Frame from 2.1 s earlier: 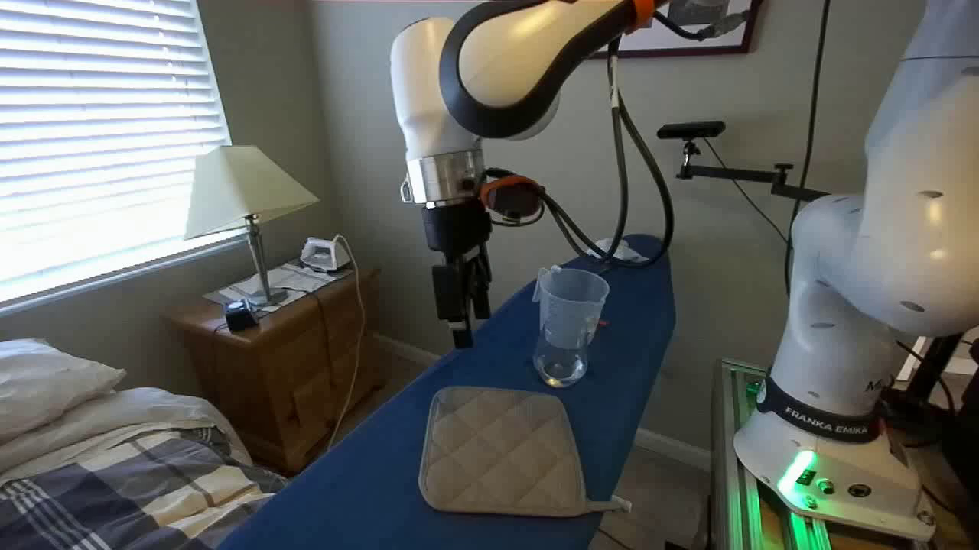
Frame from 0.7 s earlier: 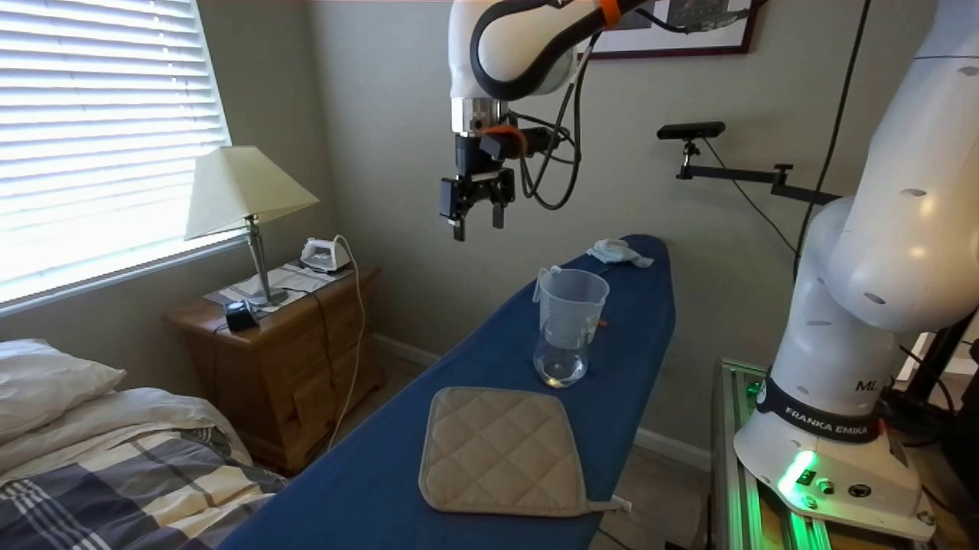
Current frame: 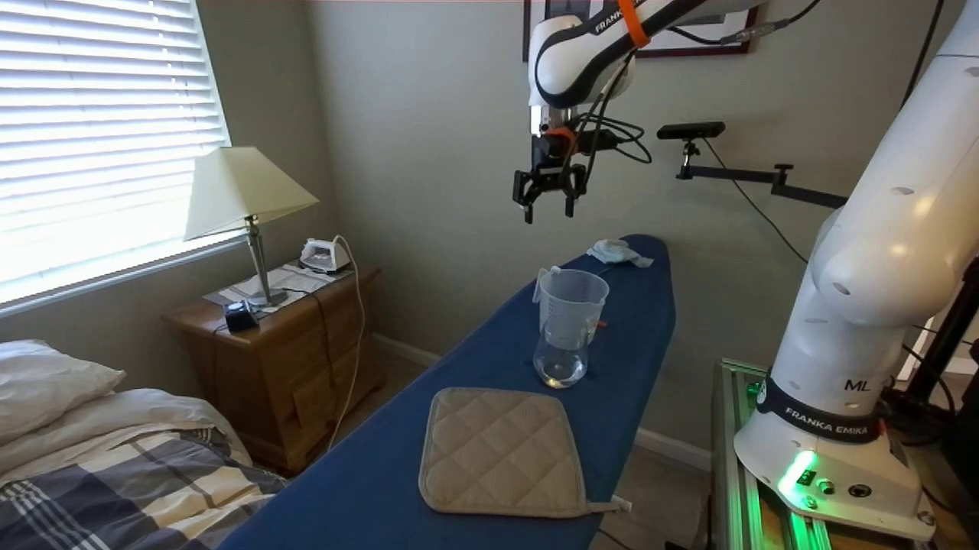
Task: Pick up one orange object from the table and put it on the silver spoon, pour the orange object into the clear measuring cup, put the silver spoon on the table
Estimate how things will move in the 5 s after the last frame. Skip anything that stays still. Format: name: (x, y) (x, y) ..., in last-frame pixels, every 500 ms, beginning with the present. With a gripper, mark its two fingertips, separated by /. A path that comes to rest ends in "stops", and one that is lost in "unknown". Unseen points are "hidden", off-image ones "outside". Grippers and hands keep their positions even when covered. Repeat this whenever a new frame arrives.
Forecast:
gripper: (568, 215)/(531, 221) (572, 216)/(535, 223) (609, 231)/(571, 238) (628, 260)/(588, 264) (626, 288)/(586, 291) (616, 301)/(577, 303) (606, 304)/(568, 304) (601, 308)/(570, 309) (595, 310)/(574, 311) (589, 310)/(577, 310) (585, 309)/(581, 309)

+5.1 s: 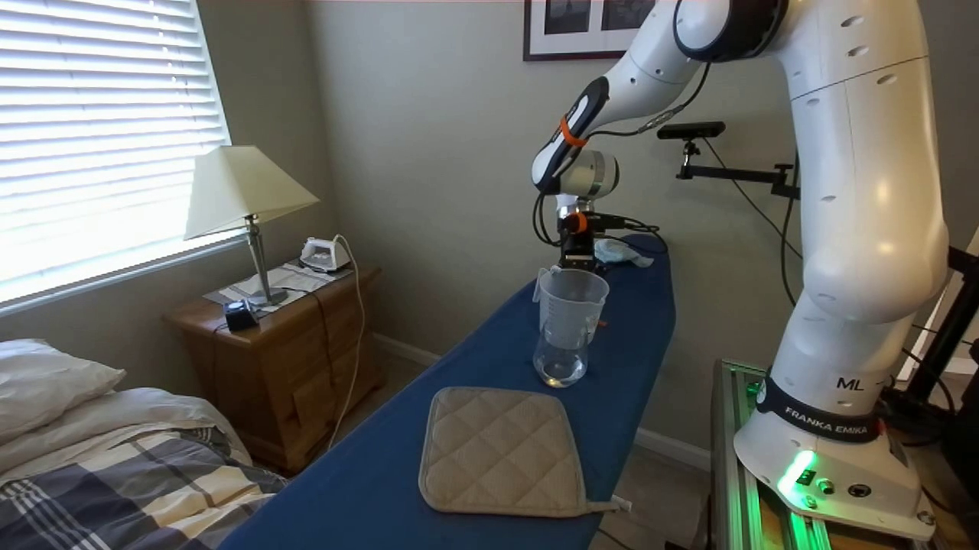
small orange object: (580, 302) (579, 302) (573, 294) (567, 275) (579, 272) (591, 269) (597, 269) (590, 273) (584, 276) stops
gripper: (585, 309)/(581, 309) (584, 308)/(582, 308) (575, 302)/(573, 302) (566, 277)/(565, 277) (585, 252)/(583, 252) (603, 255)/(601, 255) (602, 267)/(601, 268) (592, 275)/(591, 275) (588, 275)/(585, 276) (589, 274)/(579, 275) (592, 270)/(572, 272)

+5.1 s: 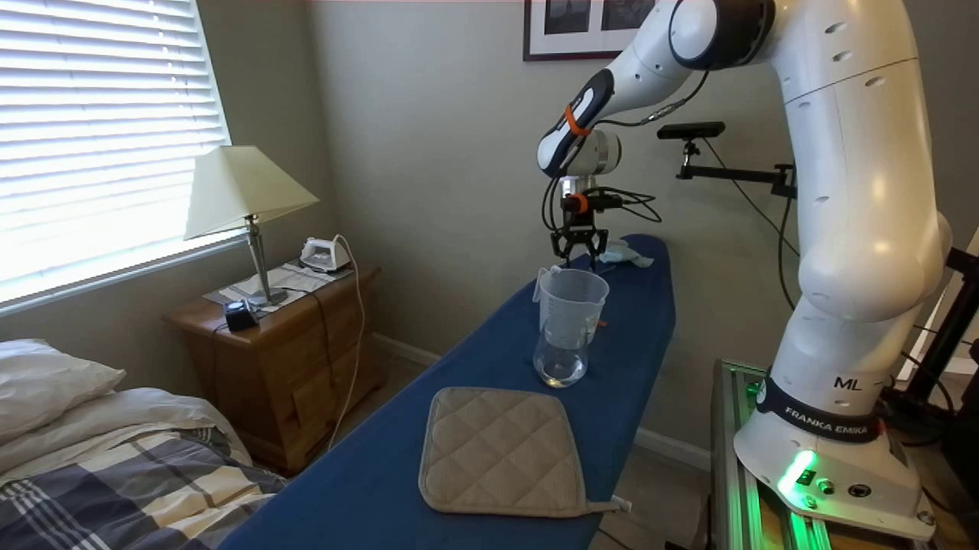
gripper: (593, 269)/(571, 272) (600, 272)/(569, 276) (597, 273)/(564, 276) (591, 277)/(558, 278) (590, 278)/(557, 280) (586, 278)/(554, 280) (579, 279)/(548, 282) (582, 282)/(551, 286) (579, 279)/(548, 283) (578, 270)/(547, 273) (584, 264)/(551, 266)

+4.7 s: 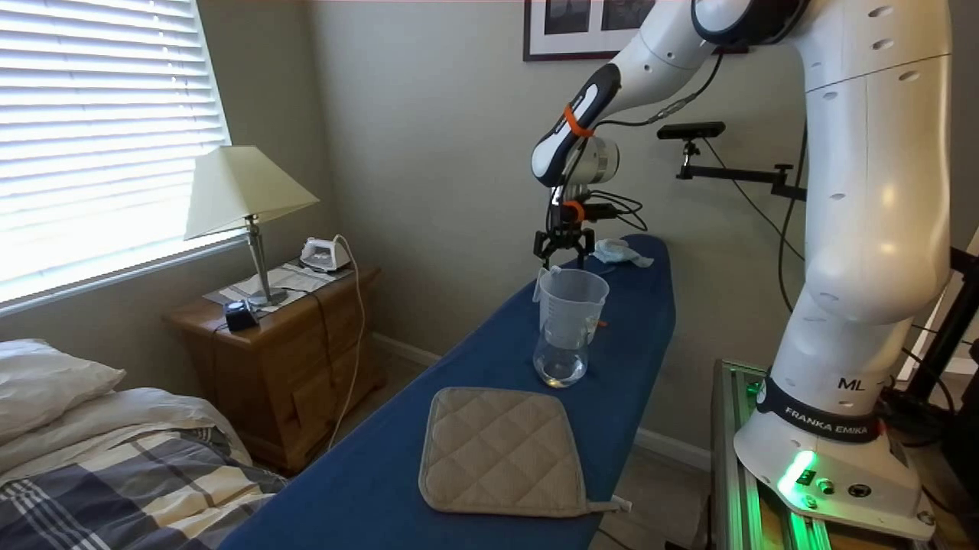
gripper: (580, 269)/(548, 272) (588, 259)/(555, 259) (611, 251)/(577, 249) (623, 257)/(588, 254) (614, 272)/(580, 267) (604, 271)/(571, 267) (605, 271)/(576, 267) (606, 276)/(581, 273) (597, 276)/(589, 275) stops

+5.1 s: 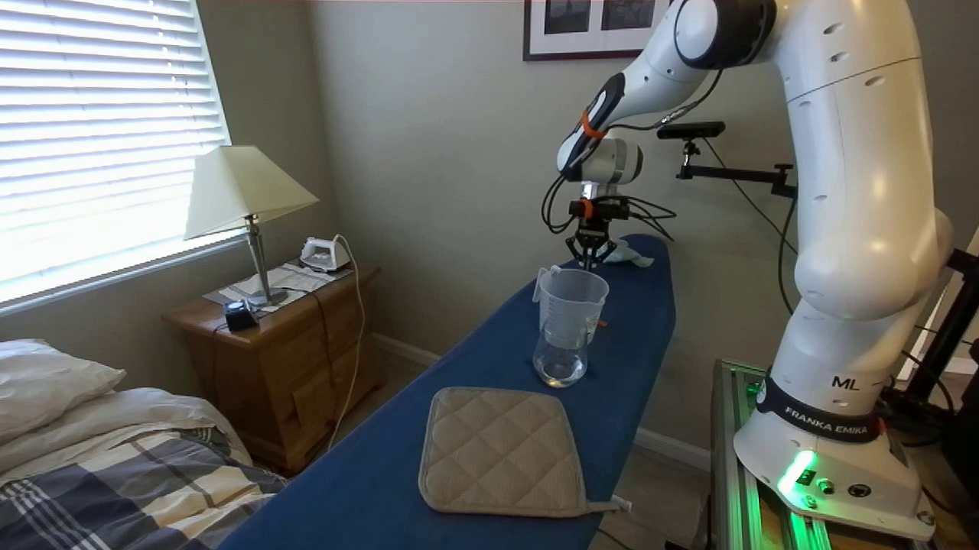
small orange object: (581, 280) (572, 276) (566, 266) (563, 255) (562, 248) (563, 249) (563, 251) (557, 252) (557, 249) (557, 243) (557, 234)
silver spoon: (587, 277) (575, 274) (566, 266) (564, 256) (563, 249) (563, 247) (560, 246) (556, 246) (555, 245) (554, 241) (554, 232)
gripper: (589, 276)/(587, 276) (577, 274)/(574, 274) (571, 261)/(568, 261) (565, 246)/(563, 246) (562, 239)/(559, 239) (561, 241)/(558, 241) (557, 243)/(554, 243) (549, 248)/(546, 247) (549, 247)/(547, 246) (548, 241)/(546, 240) (547, 234)/(545, 232)

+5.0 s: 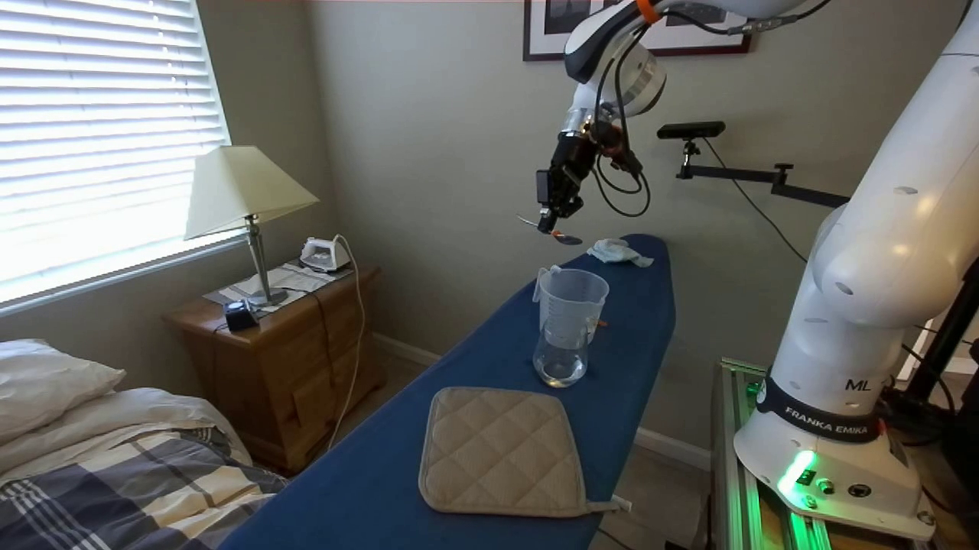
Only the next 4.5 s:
small orange object: (557, 234) (560, 234) (566, 271) (561, 368) stops
silver spoon: (554, 232) (552, 228) (552, 223) (551, 222) (543, 218) (553, 224) (584, 243) (604, 271) (604, 280) (600, 280)
gripper: (547, 234)/(545, 232) (548, 231)/(546, 230) (546, 224)/(544, 222) (546, 226)/(545, 224) (538, 220)/(536, 219) (550, 220)/(547, 219) (586, 235)/(583, 235) (609, 265)/(607, 265) (613, 279)/(608, 279) (608, 271)/(583, 272)

